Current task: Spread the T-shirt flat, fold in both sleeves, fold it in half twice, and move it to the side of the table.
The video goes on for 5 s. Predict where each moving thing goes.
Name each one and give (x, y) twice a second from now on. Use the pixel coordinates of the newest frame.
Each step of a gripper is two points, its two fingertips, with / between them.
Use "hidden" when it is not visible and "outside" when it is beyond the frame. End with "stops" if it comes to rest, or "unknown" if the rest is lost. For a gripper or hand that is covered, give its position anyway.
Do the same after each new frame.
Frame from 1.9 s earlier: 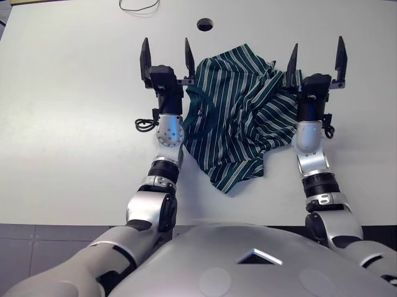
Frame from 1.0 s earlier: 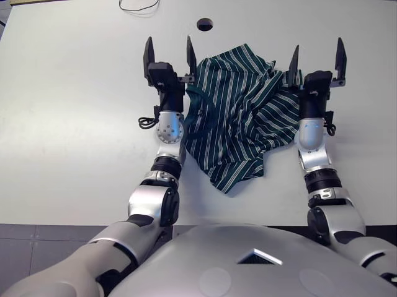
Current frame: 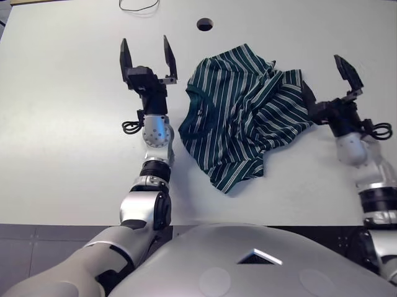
green striped T-shirt: (241, 114) (238, 118) (235, 121) (233, 125) (220, 123) (207, 121) (199, 116) (225, 102) (239, 100) (241, 100) (251, 99)
left gripper: (124, 38)/(164, 35) (120, 32)/(163, 33) (116, 26)/(162, 31) (112, 20)/(161, 28) (124, 35)/(159, 49) (137, 51)/(157, 70) (155, 52)/(163, 78) (160, 8)/(176, 40) (151, 42)/(173, 75) (136, 25)/(177, 52) (141, 29)/(185, 55)
right gripper: (303, 80)/(335, 55) (286, 95)/(311, 60) (270, 109)/(287, 66) (253, 124)/(264, 71) (255, 130)/(263, 86) (257, 136)/(263, 100) (251, 139)/(255, 110) (279, 123)/(287, 96) (282, 83)/(308, 44) (258, 65)/(277, 37) (266, 77)/(282, 53)

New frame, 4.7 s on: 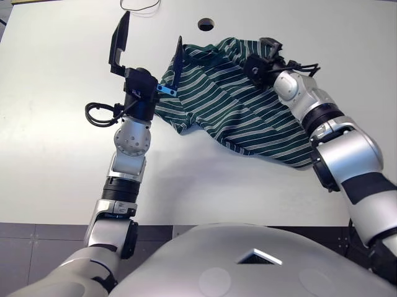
green striped T-shirt: (241, 100) (258, 97) (276, 95) (289, 93) (294, 94) (294, 90) stops
left gripper: (129, 11)/(181, 36) (148, 41)/(188, 67) (168, 71)/(195, 98) (178, 86)/(199, 115) (175, 79)/(196, 110) (216, 106)/(226, 136) (282, 126)/(274, 153) (302, 118)/(290, 143) (257, 67)/(265, 101) (136, 4)/(184, 37) (111, 10)/(162, 37)
right gripper: (247, 61)/(261, 40) (278, 88)/(296, 61) (309, 115)/(331, 83) (332, 139)/(353, 105) (342, 157)/(355, 128) (334, 144)/(344, 114) (338, 124)/(349, 87) (340, 115)/(355, 79) (356, 114)/(377, 86) (344, 93)/(375, 50) (290, 138)/(299, 108)

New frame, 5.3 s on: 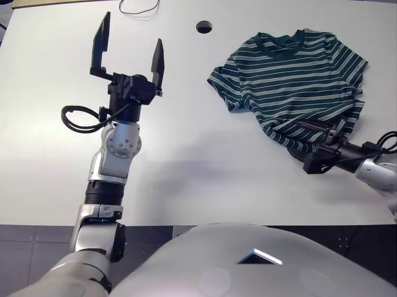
green striped T-shirt: (293, 87) (293, 87) (293, 88) (291, 91) (277, 109) (271, 117) (264, 115) (246, 110) (235, 108) (236, 110) (236, 121)
left gripper: (109, 12)/(159, 38) (108, 19)/(158, 45) (111, 21)/(159, 46) (115, 22)/(163, 47) (117, 16)/(163, 44) (179, 44)/(200, 76) (229, 69)/(230, 104) (204, 56)/(208, 93) (176, 47)/(188, 83) (134, 22)/(162, 57) (83, 12)/(127, 45)
right gripper: (287, 148)/(294, 121) (308, 142)/(320, 113) (301, 143)/(312, 115) (275, 160)/(279, 134) (237, 181)/(229, 162) (219, 190)/(207, 172) (227, 180)/(220, 157) (253, 153)/(257, 122) (273, 132)/(282, 100) (238, 129)/(239, 103) (236, 162)/(228, 144)

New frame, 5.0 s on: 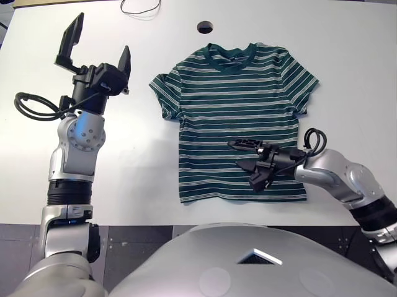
green striped T-shirt: (236, 121) (236, 129) (236, 129) (236, 129) (236, 129) (236, 129) (235, 129) (238, 130) (239, 131) stops
left gripper: (83, 12)/(127, 45) (95, 38)/(127, 69) (134, 81)/(137, 108) (156, 64)/(149, 88) (163, 76)/(154, 93) (159, 88)/(156, 92) (152, 85)/(151, 88) (171, 74)/(171, 77) (194, 81)/(194, 84) (216, 88)/(216, 92) (178, 69)/(188, 88)
right gripper: (236, 162)/(228, 144) (230, 156)/(228, 133) (225, 98)/(248, 54) (230, 94)/(251, 53) (231, 94)/(252, 53) (231, 98)/(253, 59) (232, 101)/(252, 64) (239, 98)/(261, 64) (303, 82)/(328, 51) (367, 66)/(395, 38) (331, 91)/(342, 65)

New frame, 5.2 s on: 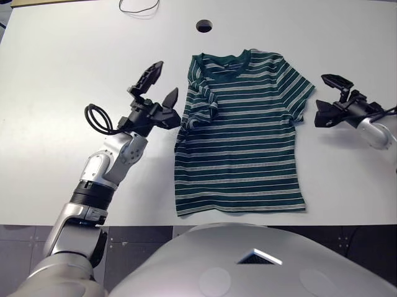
left gripper: (163, 61)/(177, 87) (138, 45)/(164, 72) (138, 46)/(164, 72) (138, 48)/(164, 74) (138, 50)/(164, 75) (141, 57)/(166, 83) (138, 78)/(164, 110) (164, 126)/(173, 153) (190, 174)/(183, 197) (192, 189)/(186, 202) (191, 183)/(189, 186)
right gripper: (316, 100)/(321, 76) (305, 87)/(308, 61) (304, 82)/(306, 74) (298, 73)/(300, 68) (292, 62)/(293, 58) (270, 84)/(277, 75) (329, 67)/(363, 35) (312, 129)/(326, 105) (294, 191)/(288, 174) (285, 200)/(280, 191) (284, 188)/(284, 185)

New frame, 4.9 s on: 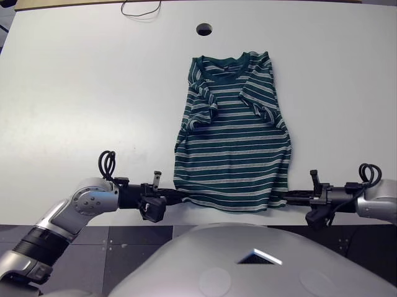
green striped T-shirt: (233, 134) (234, 119) (236, 85) (236, 86) (234, 90) (227, 103) (198, 158) (195, 150) (203, 139) (224, 114) (229, 108)
left gripper: (190, 194)/(188, 197) (194, 137)/(192, 139) (179, 57)/(181, 60) (169, 44)/(179, 56) (130, 31)/(161, 46) (93, 40)/(138, 43) (64, 37)/(113, 37) (62, 32)/(111, 33) (67, 30)/(115, 31) (84, 29)/(130, 35) (146, 94)/(158, 116)
right gripper: (280, 198)/(280, 194) (300, 150)/(299, 146) (293, 49)/(296, 45) (294, 38)/(302, 29) (292, 39)/(308, 19) (256, 120)/(257, 104) (198, 187)/(193, 178) (203, 155)/(198, 140) (213, 105)/(212, 87) (240, 65)/(244, 44) (282, 115)/(286, 98)

